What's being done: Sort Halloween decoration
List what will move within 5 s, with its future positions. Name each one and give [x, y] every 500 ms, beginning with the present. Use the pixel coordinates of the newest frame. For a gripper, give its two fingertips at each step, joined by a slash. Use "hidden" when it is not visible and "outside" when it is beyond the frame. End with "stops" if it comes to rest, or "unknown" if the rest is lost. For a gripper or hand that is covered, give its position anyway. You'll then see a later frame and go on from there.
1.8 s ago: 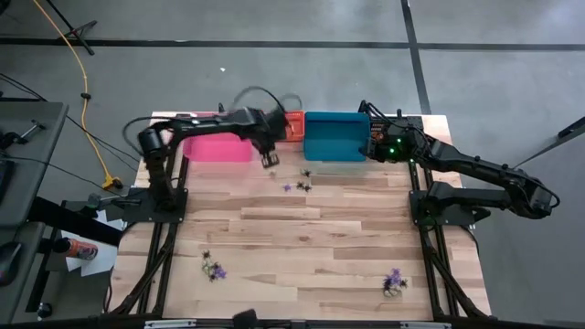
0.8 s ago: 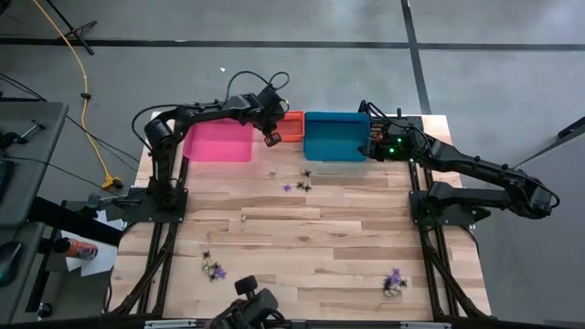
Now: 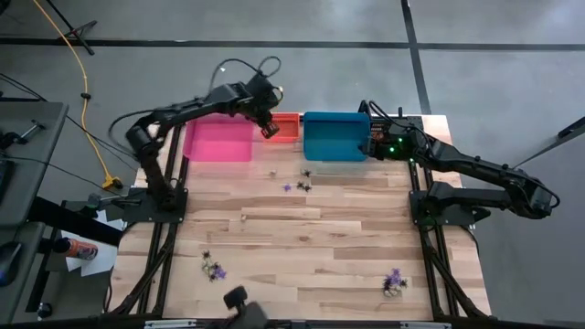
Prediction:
robot's left gripper: [270, 121]/[270, 121] [254, 191]/[254, 191] [229, 210]/[231, 219] [234, 215]/[239, 225] [240, 211]/[248, 218] [240, 214]/[247, 221] [238, 217]/[245, 224] [242, 220]/[243, 221] [243, 219]/[244, 220] [245, 182]/[246, 183] [213, 122]/[214, 122]

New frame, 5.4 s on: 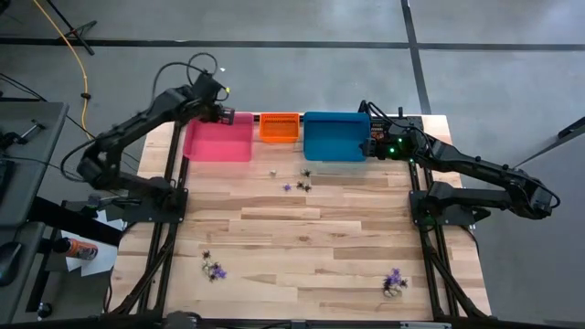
robot's left gripper: [214, 116]/[215, 116] [220, 142]/[221, 142] [225, 142]/[226, 142] [222, 141]/[227, 141] [234, 113]/[242, 114] [261, 138]/[261, 145] [266, 150]/[267, 158] [266, 151]/[267, 158] stops
robot's right gripper: [359, 147]/[359, 147] [361, 145]/[361, 145] [361, 144]/[361, 144] [361, 144]/[361, 144] [361, 143]/[361, 143] [347, 130]/[347, 130] [343, 141]/[343, 141] [349, 201]/[349, 200] [389, 315]/[391, 305] outside [389, 316]/[392, 304]

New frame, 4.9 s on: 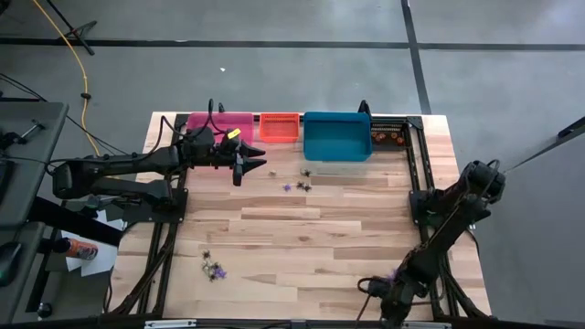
robot's right gripper: [391, 325]/[395, 314] [390, 308]/[392, 296] [386, 300]/[388, 288] [386, 300]/[388, 288] [387, 295]/[388, 289] [389, 295]/[389, 292] [389, 291]/[390, 290] [391, 310]/[391, 305] [389, 309]/[391, 295] [387, 307]/[389, 294] [388, 302]/[389, 288]

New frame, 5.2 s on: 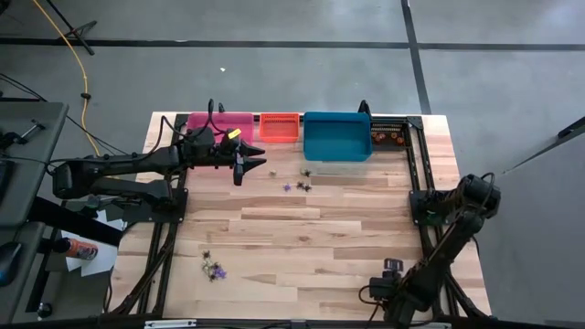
robot's left gripper: [264, 154]/[266, 161] [264, 154]/[265, 162] [263, 154]/[265, 161] [263, 154]/[265, 161] [263, 154]/[265, 161] [265, 141]/[267, 148] [266, 137]/[267, 145] [267, 141]/[267, 150] [266, 136]/[267, 145] [247, 113]/[250, 121] [233, 106]/[235, 114]
robot's right gripper: [383, 300]/[383, 286] [379, 296]/[379, 283] [382, 297]/[381, 284] [382, 293]/[382, 288] [381, 291]/[381, 288] [361, 238]/[361, 236] [320, 208]/[320, 206] [300, 159]/[300, 156] [300, 156]/[300, 153] [295, 156]/[296, 153] [256, 152]/[257, 150]

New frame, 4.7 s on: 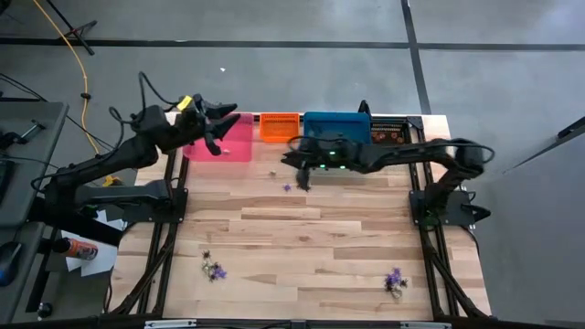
robot's left gripper: [237, 107]/[240, 114] [233, 106]/[235, 114] [233, 106]/[235, 114] [233, 106]/[235, 114] [233, 107]/[236, 115] [237, 114]/[240, 121] [246, 185]/[246, 192] [206, 248]/[210, 252] [196, 262]/[202, 264] stops
robot's right gripper: [282, 159]/[283, 157] [241, 144]/[242, 143] [236, 140]/[237, 139] [236, 145]/[242, 138] [266, 142]/[270, 132] [314, 169]/[319, 161] [328, 169]/[333, 161] [329, 172]/[334, 163] stops

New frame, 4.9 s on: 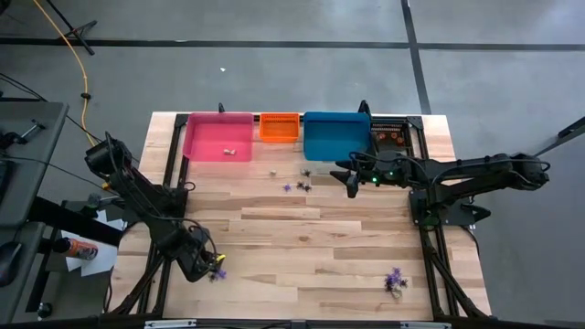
robot's left gripper: [199, 263]/[206, 265] [199, 262]/[205, 264] [199, 264]/[206, 266] [200, 265]/[201, 266] [199, 239]/[199, 239] [243, 182]/[243, 182] [262, 157]/[262, 157] [262, 155]/[262, 155] [261, 152]/[261, 152] stops
robot's right gripper: [330, 173]/[335, 165] [331, 173]/[336, 165] [331, 173]/[337, 165] [331, 173]/[337, 165] [331, 173]/[337, 165] [328, 168]/[333, 159] [329, 169]/[333, 161] [369, 167]/[380, 162] [389, 165]/[401, 166] [393, 157]/[404, 161] [389, 157]/[401, 158]

